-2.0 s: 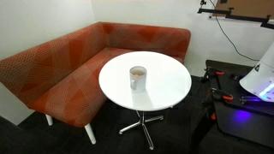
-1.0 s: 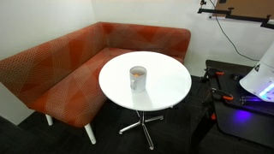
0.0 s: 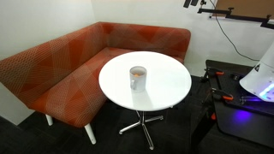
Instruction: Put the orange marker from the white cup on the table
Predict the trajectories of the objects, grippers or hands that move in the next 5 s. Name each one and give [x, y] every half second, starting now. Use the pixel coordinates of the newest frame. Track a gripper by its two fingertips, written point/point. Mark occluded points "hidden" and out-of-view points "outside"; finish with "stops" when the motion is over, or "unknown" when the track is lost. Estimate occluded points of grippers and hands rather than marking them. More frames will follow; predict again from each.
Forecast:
gripper: [185, 7]/[192, 5] [178, 15]/[192, 11] [174, 19]/[191, 17] [171, 20]/[189, 19] [170, 20]/[190, 18] [172, 22]/[197, 21] [160, 28]/[181, 31] [151, 38]/[170, 44] [150, 41]/[168, 46] [148, 43]/[166, 48] [143, 49]/[160, 55]

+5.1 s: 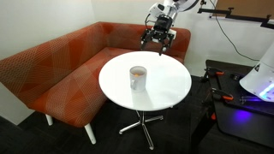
gripper: [143, 50]/[159, 55] [140, 56]/[156, 61] [138, 58]/[154, 63] [138, 62]/[153, 66] [138, 66]/[151, 69] [136, 67]/[147, 70] [135, 69]/[144, 72] [135, 72]/[144, 74] [134, 72]/[143, 75] stops

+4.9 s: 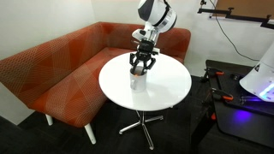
gripper: [133, 74]/[142, 76] [135, 76]/[141, 77] [136, 76]/[139, 77] [135, 76]/[140, 77] [135, 74]/[140, 76] [136, 71]/[142, 73] [136, 72]/[144, 73] [136, 73]/[145, 75] [136, 74]/[145, 76] [136, 75]/[145, 77] [138, 78]/[144, 79]

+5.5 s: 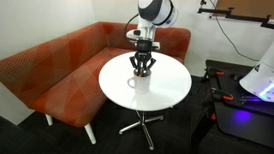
orange marker: [142, 82] [141, 80] [139, 72] [142, 66] [146, 60] [146, 55] [143, 51] [146, 46] [149, 41] [153, 41] [153, 45]
gripper: [139, 77]/[142, 78] [137, 74]/[140, 75] [134, 66]/[138, 67] [136, 53]/[139, 54] [142, 45]/[146, 46] [146, 50]/[150, 51] [140, 42]/[143, 43] [140, 31]/[143, 33] [146, 32]/[148, 34] [151, 35]/[152, 36] [149, 38]/[151, 39]

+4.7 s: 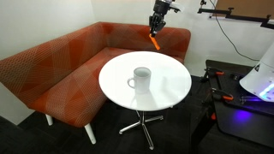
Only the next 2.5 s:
orange marker: [155, 42] [152, 46] [151, 55] [150, 60] [143, 68] [143, 68]
gripper: [151, 36]/[152, 37] [148, 41]/[150, 42] [146, 50]/[147, 51] [145, 55]/[146, 56] [142, 52]/[146, 56] [140, 48]/[145, 53]

